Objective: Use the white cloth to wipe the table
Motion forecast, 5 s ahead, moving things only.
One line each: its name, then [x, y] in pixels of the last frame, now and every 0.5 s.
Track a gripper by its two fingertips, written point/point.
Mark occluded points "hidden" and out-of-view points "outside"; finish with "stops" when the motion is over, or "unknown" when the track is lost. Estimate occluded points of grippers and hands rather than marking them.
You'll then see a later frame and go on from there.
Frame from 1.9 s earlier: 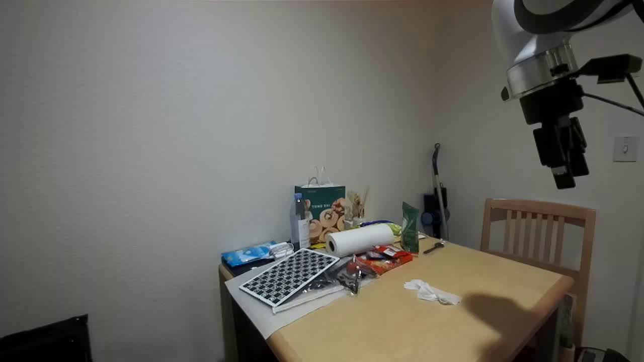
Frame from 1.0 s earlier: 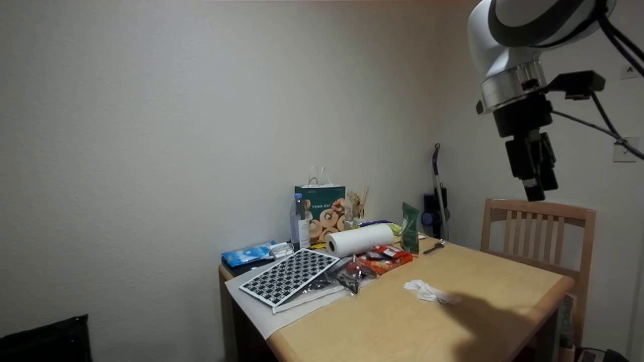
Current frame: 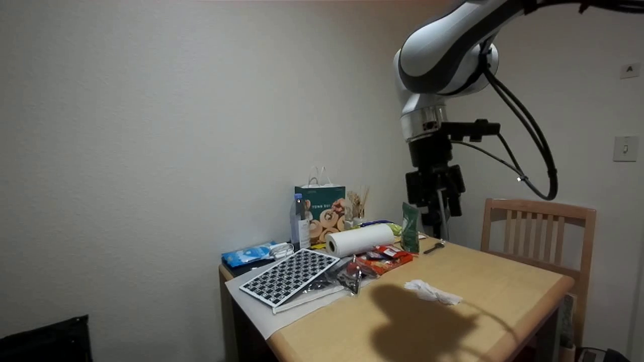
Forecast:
gripper: [457, 216]/[431, 226] [445, 228]/[413, 235] [449, 228]/[416, 235] [432, 243]/[401, 250] [430, 246]/[400, 252] [433, 256]/[407, 266] [443, 261]/[417, 272] [442, 267]/[417, 278] [440, 277]/[416, 289] [435, 271]/[414, 281] [445, 272]/[426, 282]

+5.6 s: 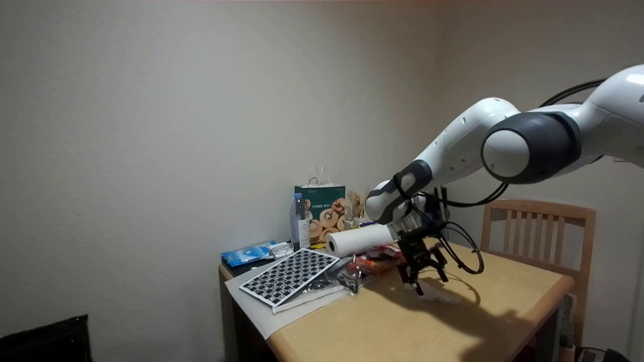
white cloth: [432, 293] [431, 293] [428, 294] [413, 296] [400, 297] [387, 297] [381, 296] stops
gripper: [446, 281]/[423, 294] [444, 297]/[429, 307] [435, 298]/[432, 300] [420, 303]/[419, 304] [414, 303]/[413, 306] [385, 293]/[380, 307] [384, 284]/[375, 307] [392, 285]/[375, 302] [385, 294]/[362, 307] [382, 296]/[357, 306] [389, 285]/[363, 294]

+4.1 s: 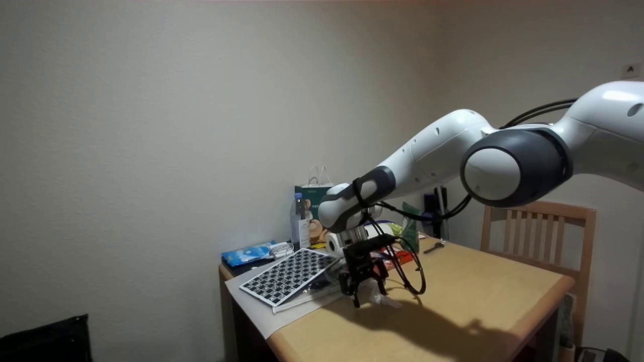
white cloth: [377, 294] [377, 294] [377, 294] [377, 295] [377, 295] [378, 295] [380, 297] [374, 301] [362, 307] [355, 313] [348, 318]
gripper: [384, 295]/[360, 307] [383, 295]/[357, 306] [390, 284]/[364, 294] [387, 288]/[360, 296] [392, 292]/[363, 294] [390, 291]/[363, 291] [384, 294]/[371, 294] [380, 297]/[379, 297] [359, 306]/[357, 307] [355, 308]/[354, 308] [339, 316]/[338, 317]

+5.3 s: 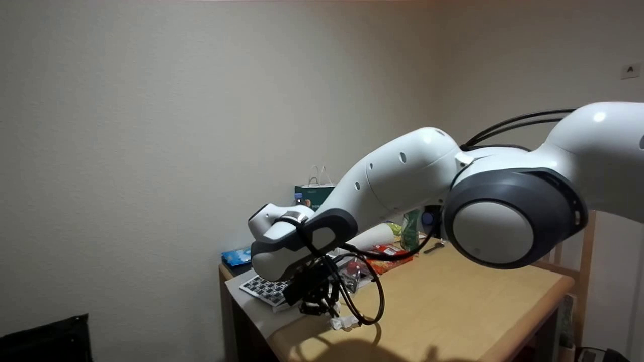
white cloth: [344, 321] [329, 332] [329, 336] [332, 338] [356, 326] [363, 320] [391, 308] [399, 306] [429, 297] [420, 296] [396, 295]
gripper: [337, 317]/[337, 317] [322, 327]/[321, 328] [303, 336]/[302, 338] [322, 335]/[321, 336] [349, 323]/[348, 324] [353, 317]/[352, 318] [387, 302]/[386, 303] [392, 301]/[391, 302] [430, 294]/[429, 295] [414, 290]/[413, 290] [392, 288]/[391, 289]

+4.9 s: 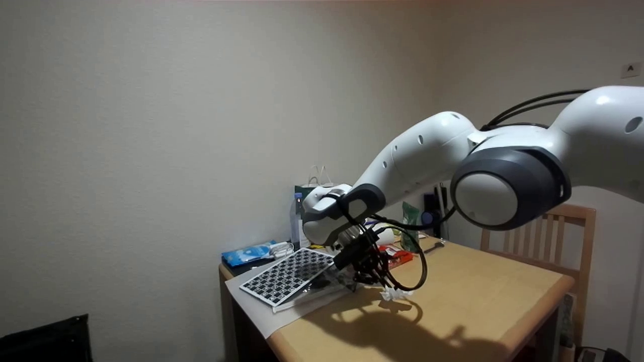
white cloth: [395, 294] [401, 302] [393, 301] [360, 301] [352, 298] [348, 298] [362, 303] [364, 309] [356, 307] [375, 311] [406, 307]
gripper: [390, 288]/[389, 288] [396, 298]/[395, 298] [393, 296]/[392, 297] [353, 295]/[353, 296] [344, 295]/[344, 296] [336, 295]/[336, 296] [354, 304]/[353, 305] [359, 306]/[358, 307] [345, 305]/[344, 306] [363, 317]/[363, 318] [397, 308]/[396, 309]

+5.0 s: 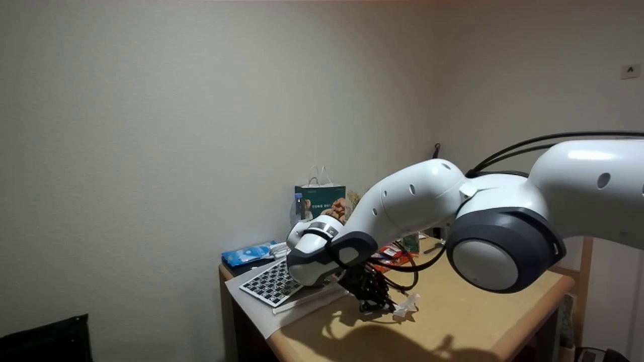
white cloth: [406, 307] [417, 305] [441, 304] [400, 305] [374, 312] [342, 327] hidden hidden [362, 322] [375, 310] [397, 301]
gripper: [397, 308]/[396, 309] [409, 307]/[408, 308] [433, 307]/[432, 308] [389, 312]/[389, 313] [374, 311]/[374, 312] [335, 330]/[335, 331] [315, 328]/[315, 329] [328, 324]/[328, 325] [357, 330]/[357, 331] [367, 320]/[367, 320] [394, 307]/[394, 307]

